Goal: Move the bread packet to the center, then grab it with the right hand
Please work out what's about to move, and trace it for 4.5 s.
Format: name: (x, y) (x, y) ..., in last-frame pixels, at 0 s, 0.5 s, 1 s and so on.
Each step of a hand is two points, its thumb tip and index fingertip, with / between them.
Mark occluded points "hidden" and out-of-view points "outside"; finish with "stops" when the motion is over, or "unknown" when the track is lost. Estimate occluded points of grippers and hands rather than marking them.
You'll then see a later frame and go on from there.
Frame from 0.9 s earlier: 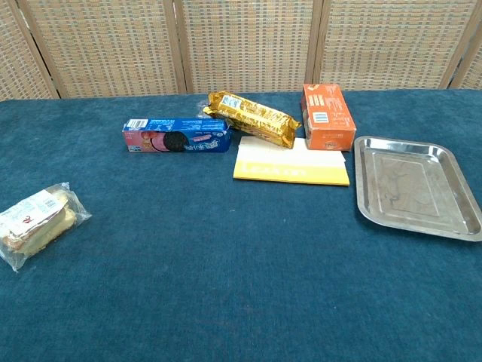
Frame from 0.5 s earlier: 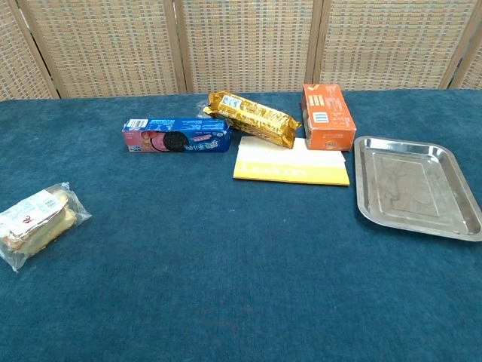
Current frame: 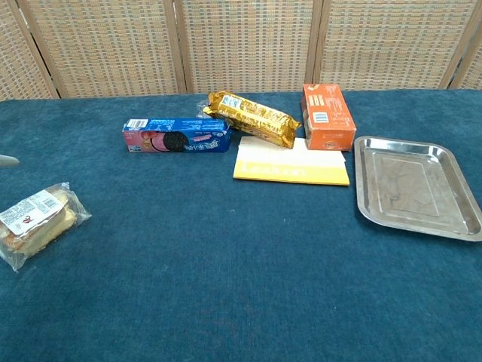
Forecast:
bread in clear plastic packet: (38, 223) (39, 228) (83, 164) (213, 191) (264, 208) (263, 213) (263, 213) (263, 213) (282, 170) (392, 161)
left robot hand: (0, 230)/(18, 161) (14, 255)/(55, 195) (60, 189)/(90, 125) (186, 197)/(225, 135) (172, 152)/(208, 75) outside outside outside outside outside
right robot hand: outside outside outside outside outside (418, 224)/(330, 133) (345, 233)/(262, 160) (280, 232)/(220, 184) (287, 181)/(250, 146) (393, 169)/(362, 145)

